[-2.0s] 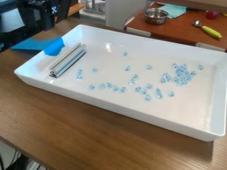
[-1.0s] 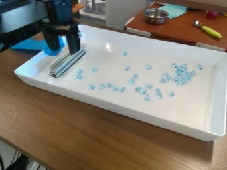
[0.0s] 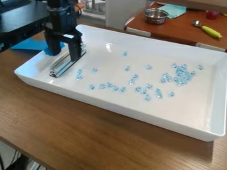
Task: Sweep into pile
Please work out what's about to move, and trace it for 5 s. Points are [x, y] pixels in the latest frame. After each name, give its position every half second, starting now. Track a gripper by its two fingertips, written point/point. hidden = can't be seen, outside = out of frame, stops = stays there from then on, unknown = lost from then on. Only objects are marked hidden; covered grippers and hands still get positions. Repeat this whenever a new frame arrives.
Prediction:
silver metal bar: [68, 60] [69, 61] [73, 65] [87, 72] [107, 80] [130, 89] [161, 95] [171, 81] [133, 50] [107, 48] [80, 45]
blue crystal beads: [153, 79] [153, 79] [153, 79] [155, 80] [157, 81] [162, 84] [173, 88] [180, 89] stops
black robot gripper: [55, 55]/[75, 61] [58, 65]/[71, 71] [62, 70]/[72, 76] [75, 78]/[85, 84] [96, 87]/[106, 93] [119, 97]/[130, 103] [151, 102]/[165, 107] [162, 89]/[177, 93] [122, 59]/[135, 62] [96, 55]/[108, 58] [71, 51]/[81, 54]

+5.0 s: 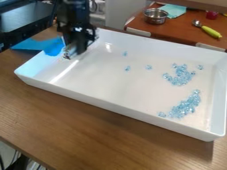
silver metal bar: [80, 45] [97, 57] [115, 61] [133, 66] [156, 76] [161, 77] [165, 81] [168, 86] [163, 73] [154, 57] [149, 52]
blue crystal beads: [180, 89] [180, 89] [180, 89] [181, 89] [183, 90] [184, 91] [185, 93] [187, 96] stops
black robot gripper: [71, 51]/[81, 54] [88, 63]/[98, 66] [106, 68]/[116, 71] [123, 74]/[134, 77] [146, 83]/[157, 87] [150, 84]/[161, 89] [152, 87]/[161, 93] [152, 92]/[161, 99] [146, 79]/[154, 85] [139, 61]/[146, 66] [135, 55]/[140, 60]

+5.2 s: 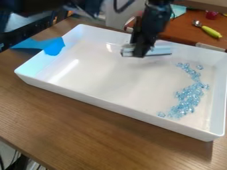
silver metal bar: [146, 50] [151, 53] [155, 56] [163, 60] [174, 65] [181, 70] [182, 81] [182, 86] [187, 65] [183, 60] [181, 65]
blue crystal beads: [188, 95] [188, 95] [188, 95] [188, 95] [188, 96] [188, 98] [189, 103] [190, 108] stops
black robot gripper: [134, 53]/[138, 57] [137, 55]/[142, 61] [141, 58]/[145, 64] [148, 63]/[152, 68] [158, 68]/[162, 74] [164, 73]/[168, 79] [163, 83]/[167, 90] [162, 88]/[167, 95] [168, 65]/[172, 71] [167, 61]/[171, 67] [165, 67]/[169, 73]

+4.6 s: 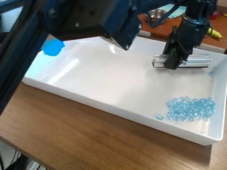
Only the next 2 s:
silver metal bar: [182, 61] [181, 67] [180, 78] [176, 87] [168, 78]
black robot gripper: [166, 63]/[170, 69] [165, 69]/[169, 75] [162, 79]/[166, 85] [156, 87]/[159, 94] [151, 77]/[154, 84]

